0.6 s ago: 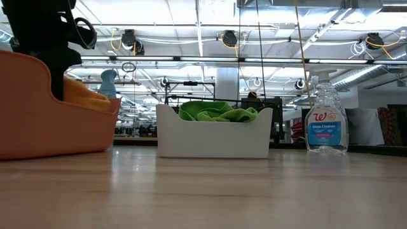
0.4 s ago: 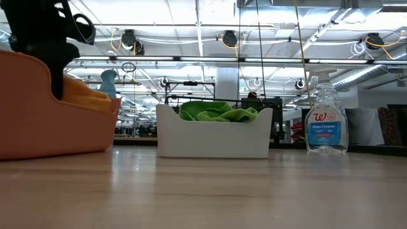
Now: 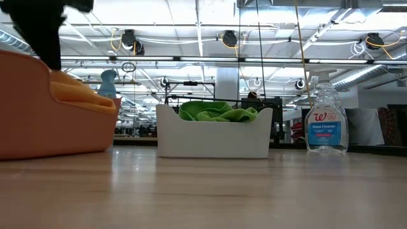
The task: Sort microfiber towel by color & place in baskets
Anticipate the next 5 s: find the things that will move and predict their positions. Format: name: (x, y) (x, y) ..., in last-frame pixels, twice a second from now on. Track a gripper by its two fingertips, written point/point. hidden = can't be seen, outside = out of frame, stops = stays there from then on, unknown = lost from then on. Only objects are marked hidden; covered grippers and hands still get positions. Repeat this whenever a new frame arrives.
orange microfiber towel: (69, 100) (64, 112) (60, 122) stops
robot's left gripper: (54, 71)/(58, 73) (82, 72)/(84, 74) (67, 113)/(67, 113) (100, 45)/(100, 45) (121, 1)/(121, 0) (130, 3)/(129, 2) (127, 23)/(127, 23) (115, 32)/(115, 32) (110, 41)/(110, 41) (103, 36)/(103, 36) (96, 25)/(96, 25)
robot's right gripper: outside outside outside outside outside (334, 12)/(334, 12) (350, 25)/(350, 25) (352, 46)/(352, 46) (361, 55)/(361, 55) (348, 57)/(348, 57) (345, 49)/(345, 49)

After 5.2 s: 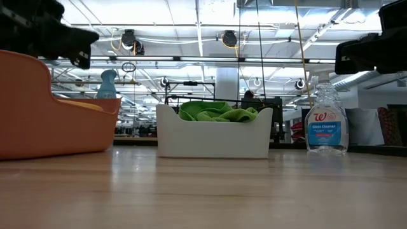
robot's left gripper: (96, 33)/(96, 33) (95, 40)/(95, 40) (95, 48)/(95, 48) (95, 56)/(95, 56) (94, 50)/(94, 50) stops
robot's right gripper: (344, 50)/(344, 50) (337, 53)/(337, 53) (334, 50)/(334, 50) stops

